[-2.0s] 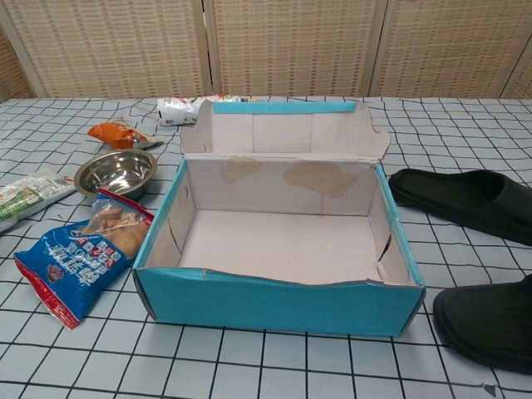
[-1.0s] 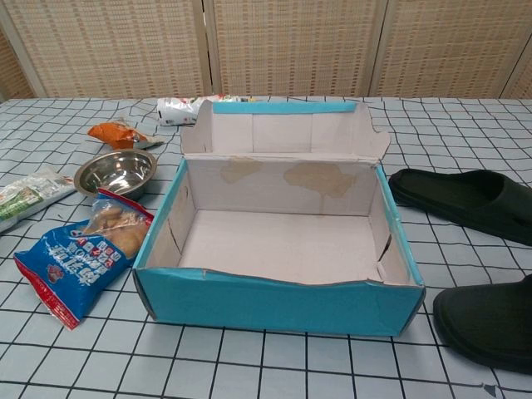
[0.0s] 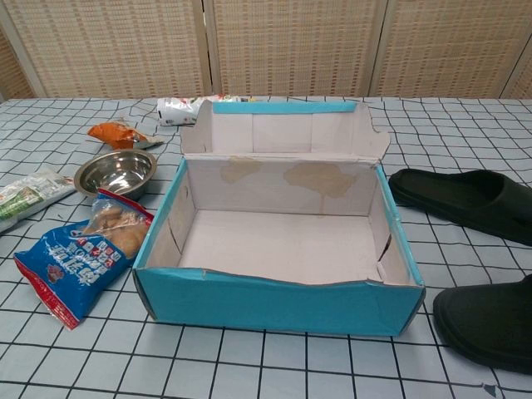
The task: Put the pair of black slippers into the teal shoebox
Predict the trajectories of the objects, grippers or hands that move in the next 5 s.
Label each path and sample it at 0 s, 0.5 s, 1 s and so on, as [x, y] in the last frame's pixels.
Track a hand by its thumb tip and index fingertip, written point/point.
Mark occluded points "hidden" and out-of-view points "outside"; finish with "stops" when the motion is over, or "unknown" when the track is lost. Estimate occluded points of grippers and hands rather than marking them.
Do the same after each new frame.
black slipper: [495, 324] [495, 324] [495, 324] [495, 316] [502, 243] [464, 165] [346, 159] [300, 206] [299, 241] [315, 259] [308, 265]
teal shoebox: [281, 228] [281, 228] [281, 228] [281, 228] [281, 228] [281, 228] [282, 228] [286, 230] [300, 232] [312, 235] [305, 238]
five-fingered robot hand: outside outside outside outside outside outside [401, 173]/[357, 108] [342, 219]/[308, 157] [329, 252]/[300, 196] [340, 266]/[309, 209] [338, 265]/[294, 194]

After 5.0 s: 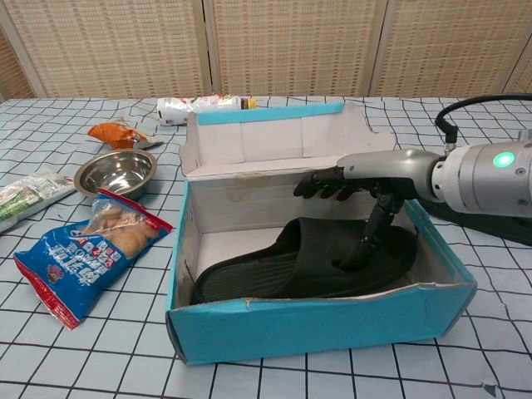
black slipper: [308, 265] [308, 266] [308, 266] [308, 266] [308, 266] [308, 266] [308, 266] [300, 265] [290, 264] [293, 266] [314, 271]
black slipper: [476, 202] [476, 202] [476, 202] [476, 202] [475, 202] [472, 196] [474, 166] [437, 120] [357, 124] [303, 181] [317, 211]
teal shoebox: [305, 238] [306, 238] [306, 238] [306, 238] [306, 238] [306, 238] [305, 238] [296, 236] [287, 235] [291, 236] [318, 237]
five-fingered robot hand: [338, 265]/[294, 194] [350, 240]/[303, 158] [449, 170]/[402, 74] [493, 162]/[510, 92] [522, 246]/[483, 174] [499, 236]/[470, 171] [514, 209]/[485, 140] [481, 168]/[451, 83] [388, 175]/[355, 84] [340, 228]/[298, 146] [352, 253]/[307, 177]

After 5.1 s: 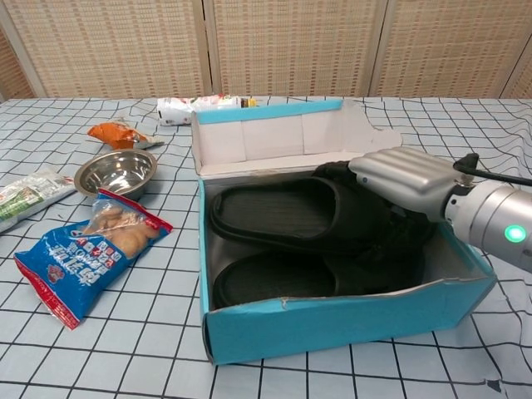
black slipper: [319, 273] [327, 265] [332, 257] [332, 257] [355, 271] [381, 274] [387, 271] stops
black slipper: [322, 215] [329, 211] [332, 198] [334, 197] [357, 221] [383, 219] [390, 213] [391, 210] [390, 215] [389, 220] [389, 214]
teal shoebox: [324, 237] [334, 230] [337, 225] [337, 225] [358, 234] [384, 236] [390, 234] stops
five-fingered robot hand: [357, 257]/[313, 182] [362, 251]/[318, 177] [368, 234]/[315, 145] [336, 219]/[306, 162] [337, 219]/[349, 193] [350, 223]/[366, 198] [368, 197]/[371, 166] [393, 190]/[419, 162] [412, 220]/[453, 197] [427, 246]/[456, 225] [438, 228]/[456, 206]

